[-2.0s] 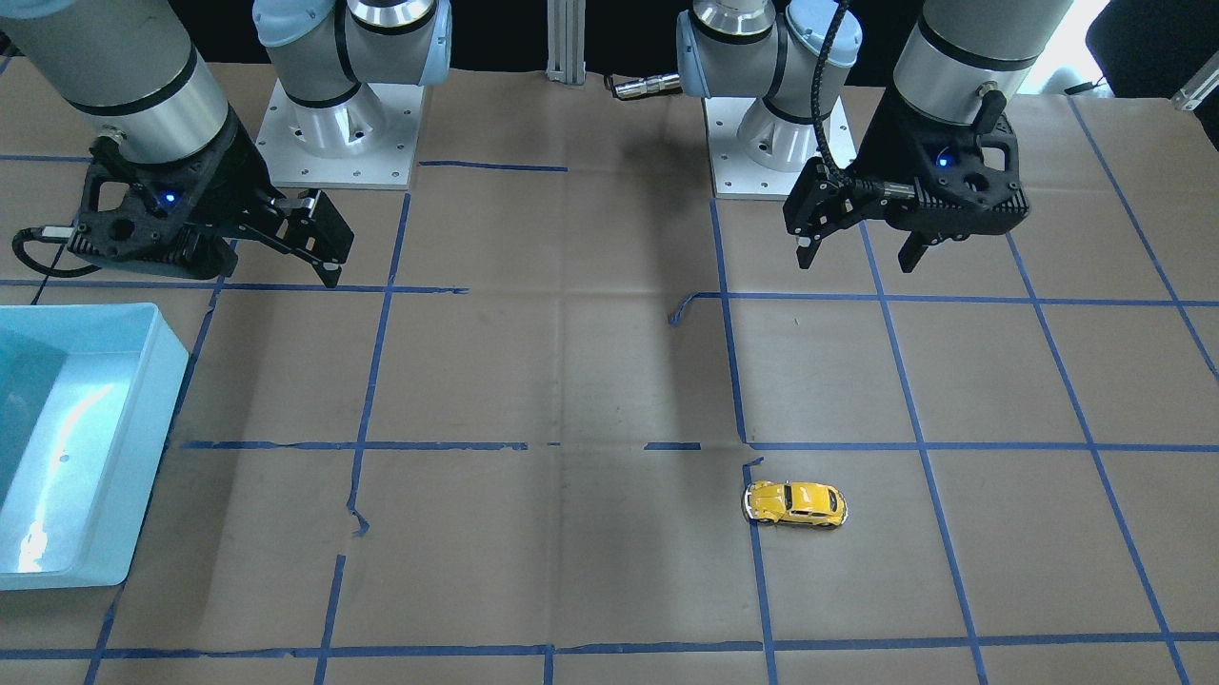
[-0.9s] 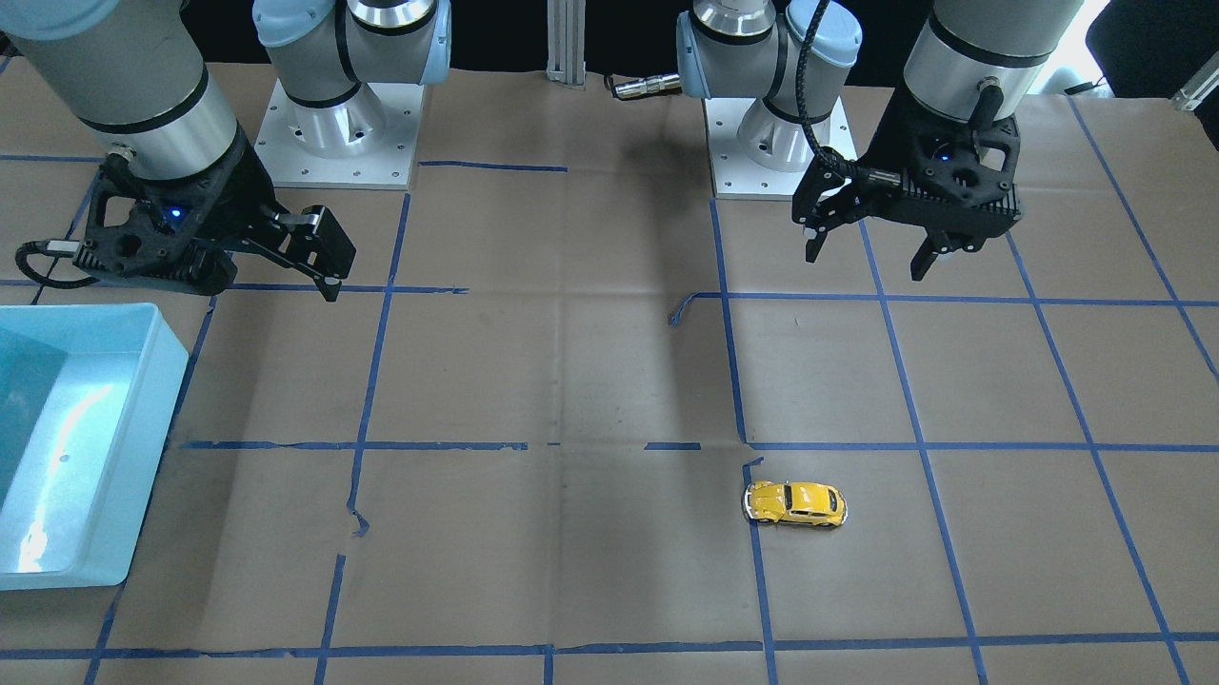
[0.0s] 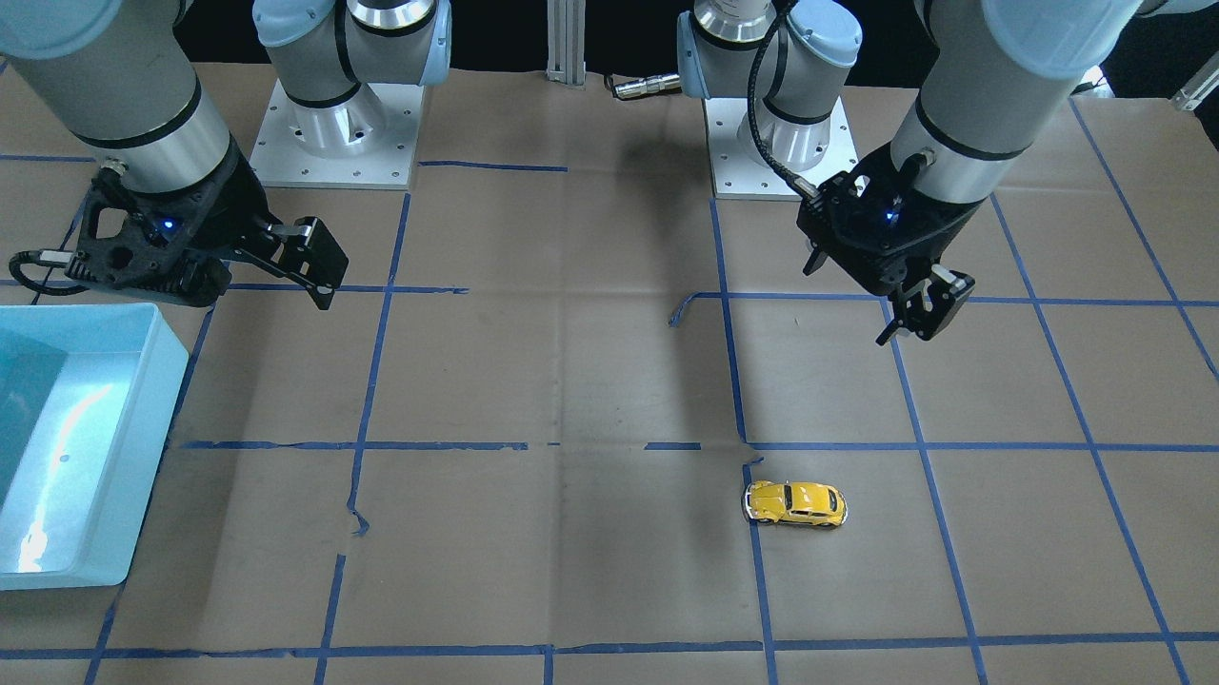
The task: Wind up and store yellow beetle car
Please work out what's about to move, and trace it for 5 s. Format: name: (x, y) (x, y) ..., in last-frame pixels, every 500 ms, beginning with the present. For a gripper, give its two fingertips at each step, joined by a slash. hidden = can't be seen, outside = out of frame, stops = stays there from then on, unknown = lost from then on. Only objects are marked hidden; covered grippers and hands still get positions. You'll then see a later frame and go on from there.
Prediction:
yellow beetle toy car: (794, 502) (794, 502) (794, 502) (794, 502) (794, 502) (794, 502) (792, 501) (784, 498) (777, 495) (770, 494) (766, 493)
robot's left gripper: (879, 335)/(812, 273) (846, 403)/(820, 326) (823, 480)/(817, 404) (808, 517)/(801, 445) (809, 529)/(799, 459) (803, 534)/(795, 465) (810, 523)/(804, 481) (820, 525)/(815, 490) (789, 510)/(782, 476) (776, 509)/(770, 475) (773, 510)/(769, 477)
robot's right gripper: (324, 301)/(231, 287) (320, 308)/(225, 293) (317, 318)/(223, 303) (311, 325)/(216, 309) (306, 337)/(210, 319) (311, 347)/(216, 330) (314, 368)/(220, 352) (313, 376)/(219, 360) (319, 376)/(227, 360) (325, 381)/(234, 366) (325, 383)/(235, 368)

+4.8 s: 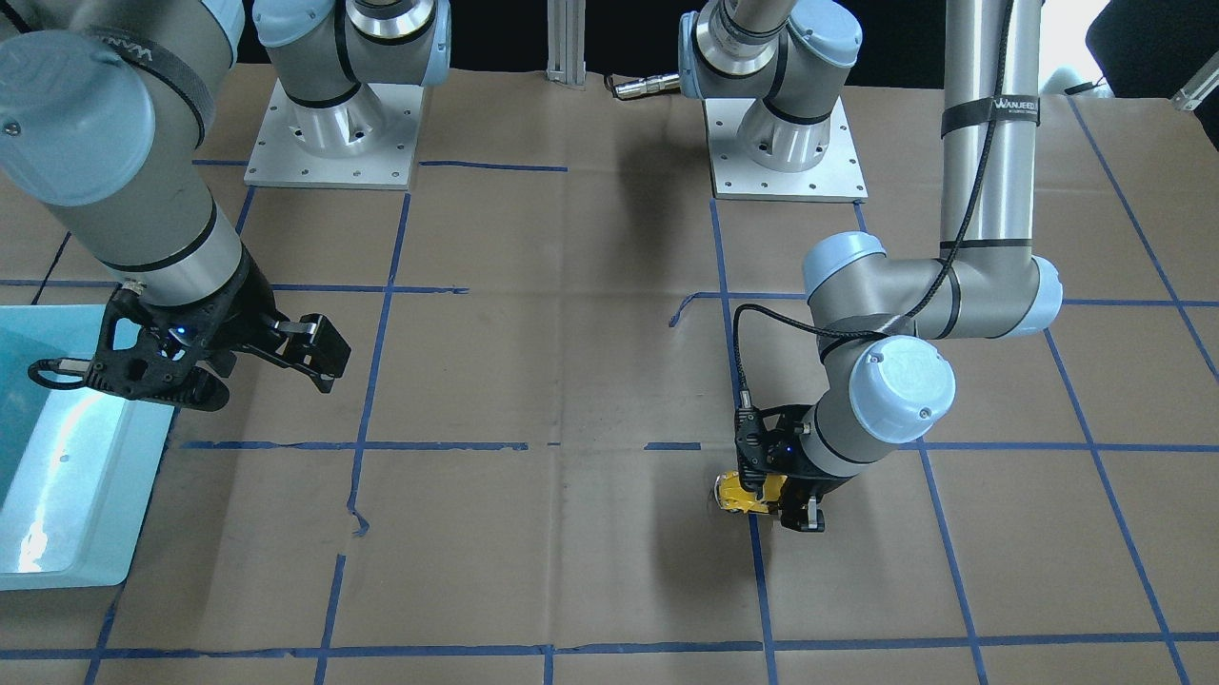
yellow beetle toy car: (766, 493) (767, 494) (769, 495) (770, 496) (772, 497) (774, 498) (775, 499) (780, 500) (785, 501) (797, 502) (804, 503)
robot's left gripper: (774, 509)/(770, 475) (774, 512)/(770, 478) (776, 512)/(772, 479) (779, 513)/(774, 479) (781, 513)/(776, 480) (782, 514)/(777, 481) (784, 515)/(779, 481) (785, 514)/(780, 481) (793, 516)/(788, 482) (806, 517)/(800, 483) (816, 518)/(810, 484)
robot's right gripper: (325, 382)/(235, 367) (325, 383)/(235, 368) (325, 383)/(234, 368) (322, 378)/(231, 362) (320, 368)/(228, 352) (325, 334)/(233, 318) (322, 301)/(230, 285) stops

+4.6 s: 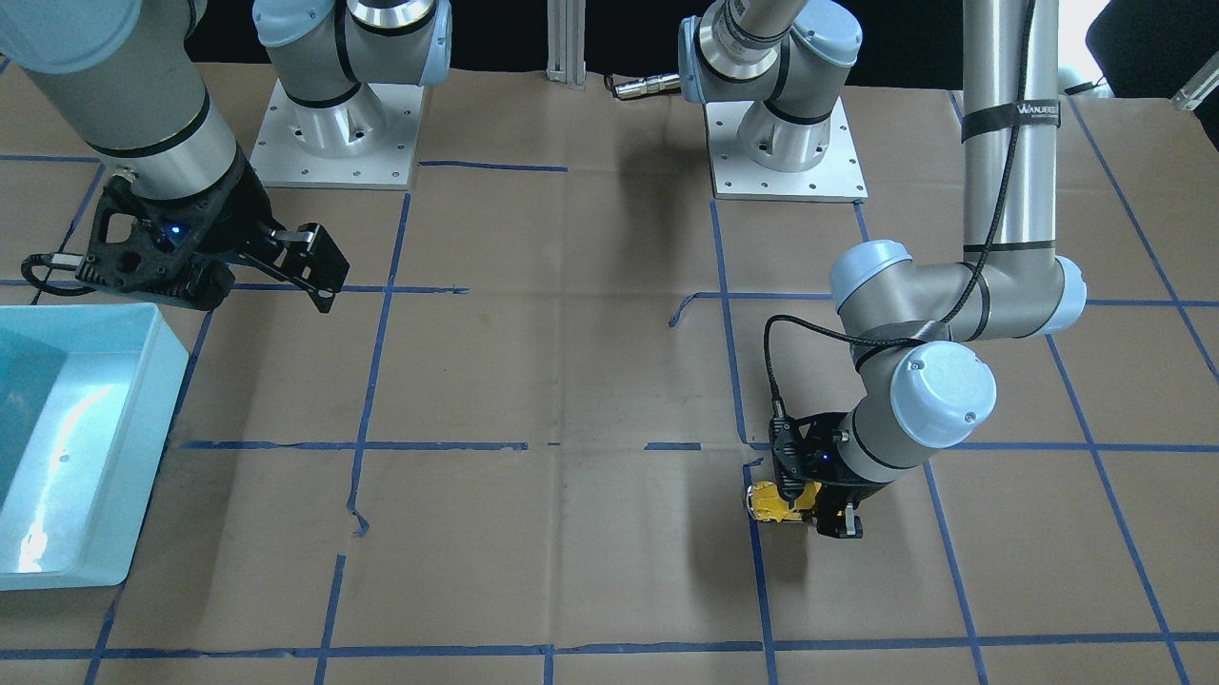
yellow beetle toy car: (798, 502) (805, 503) (811, 504) (821, 504) (833, 504) (843, 505) (853, 506) (863, 506) (875, 505) (886, 504) (896, 504)
robot's left gripper: (807, 517)/(801, 483) (817, 518)/(811, 484) (822, 518)/(815, 484) (832, 520)/(825, 486) (842, 520)/(836, 487) (854, 521)/(847, 487) (870, 521)/(862, 488) (877, 522)/(869, 488) (889, 521)/(881, 487) (899, 521)/(890, 487) (904, 521)/(896, 487)
robot's right gripper: (325, 304)/(234, 288) (325, 306)/(234, 290) (325, 306)/(234, 290) (325, 306)/(234, 290) (325, 307)/(234, 291) (326, 307)/(235, 291) (325, 305)/(234, 289) (313, 305)/(218, 289) (311, 309)/(215, 293) (312, 309)/(215, 294) (316, 323)/(220, 309)

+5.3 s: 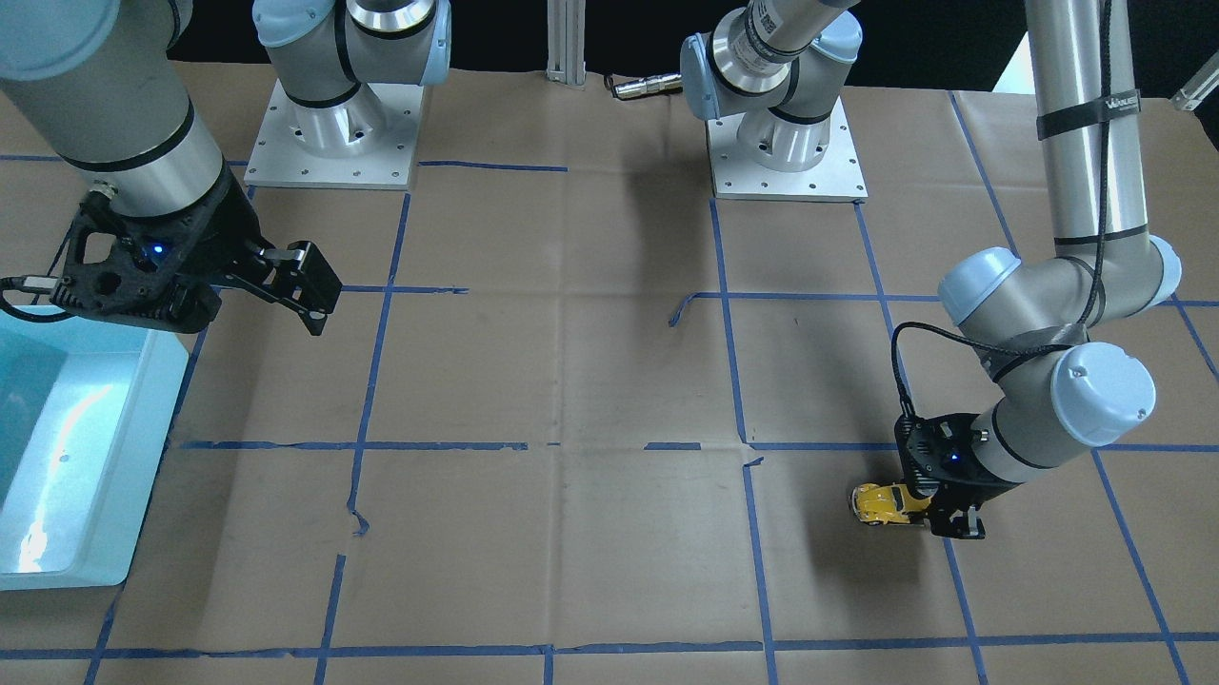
yellow beetle toy car: (901, 504) (908, 504) (914, 504) (922, 504) (929, 504) (935, 504) (937, 504) (945, 503) (952, 502) stops
robot's left gripper: (913, 520)/(905, 487) (922, 520)/(915, 487) (927, 521)/(919, 488) (928, 522)/(921, 489) (943, 521)/(934, 488) (947, 521)/(938, 488) (950, 521)/(941, 488) (958, 520)/(949, 487) (966, 518)/(957, 486) stops

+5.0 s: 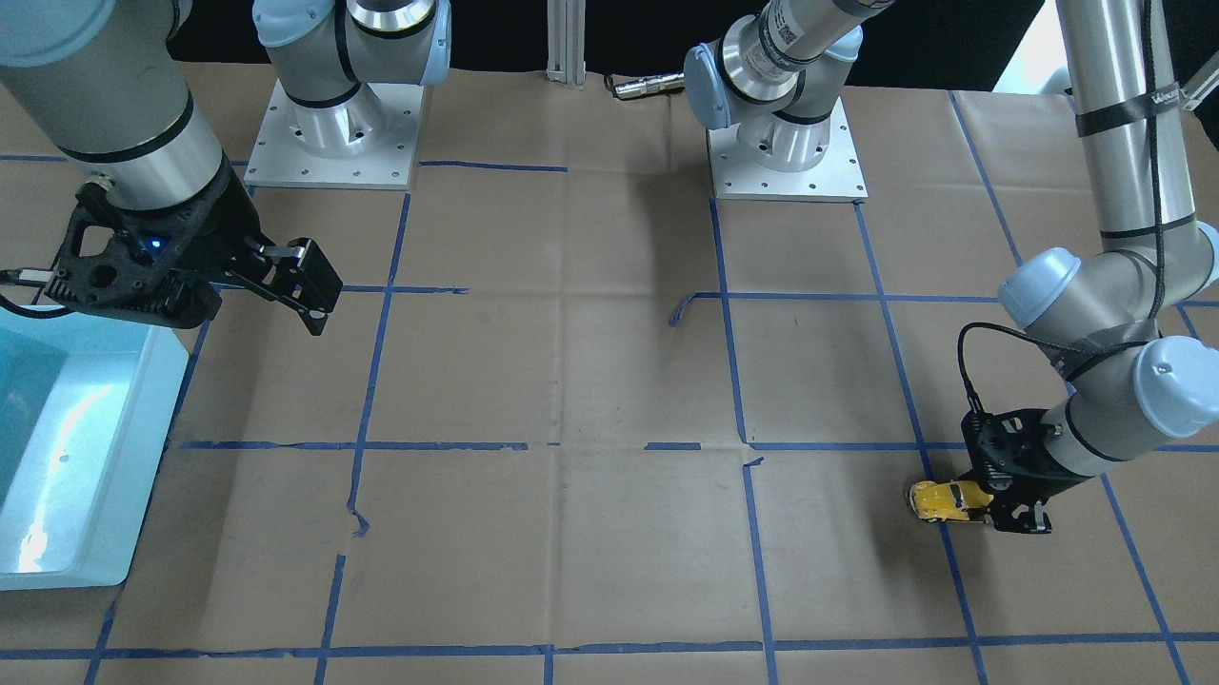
yellow beetle toy car: (960, 500) (965, 500) (970, 499) (975, 497) (978, 497) (978, 497) (967, 496) (927, 495) (888, 494) (834, 492) (713, 490)
robot's left gripper: (972, 517)/(963, 484) (981, 515)/(972, 482) (983, 515)/(973, 482) (983, 514)/(974, 482) (991, 512)/(982, 480) (992, 512)/(982, 478) (999, 523)/(978, 458) (932, 502)/(902, 433) (847, 428)/(787, 371) (818, 306)/(732, 281) (876, 276)/(782, 267)

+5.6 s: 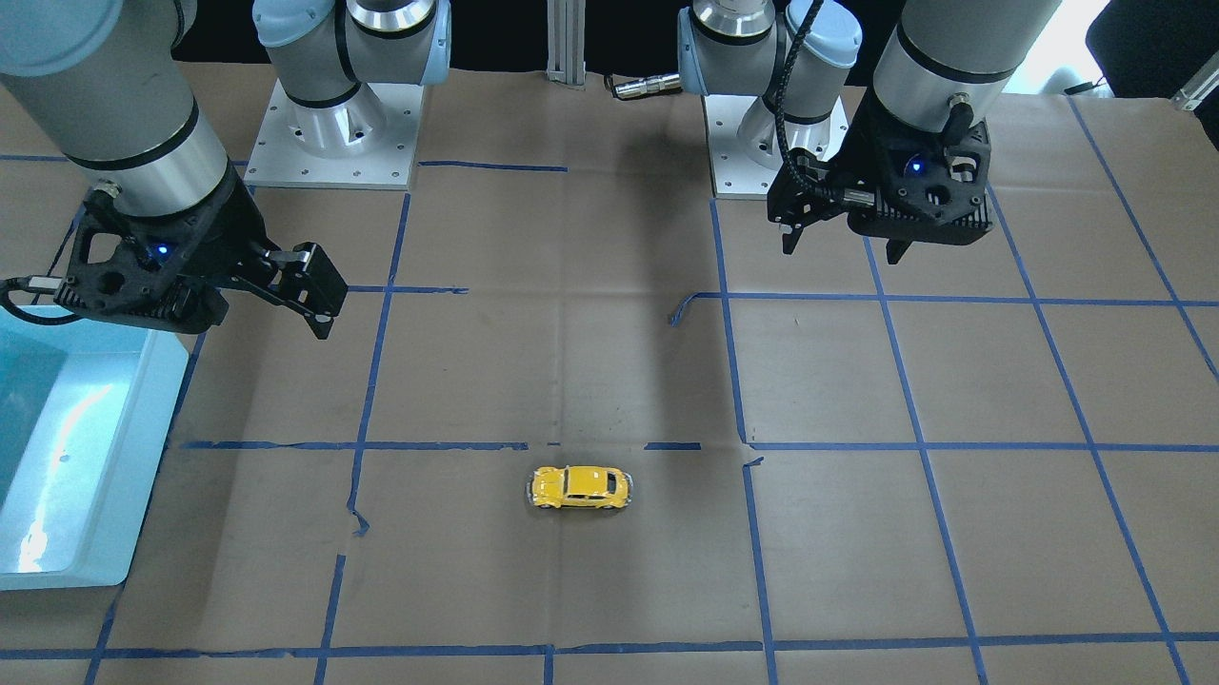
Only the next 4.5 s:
yellow beetle toy car: (579, 487) (505, 486) (430, 485) (409, 485) stops
robot's right gripper: (323, 330)/(227, 317) (313, 352)/(213, 349) (253, 357)/(148, 374) (214, 339)/(116, 391) (205, 340)/(122, 411) (280, 345)/(231, 426) (318, 351)/(285, 433) (361, 402)/(339, 480) (399, 436)/(384, 508) (411, 458)/(399, 528)

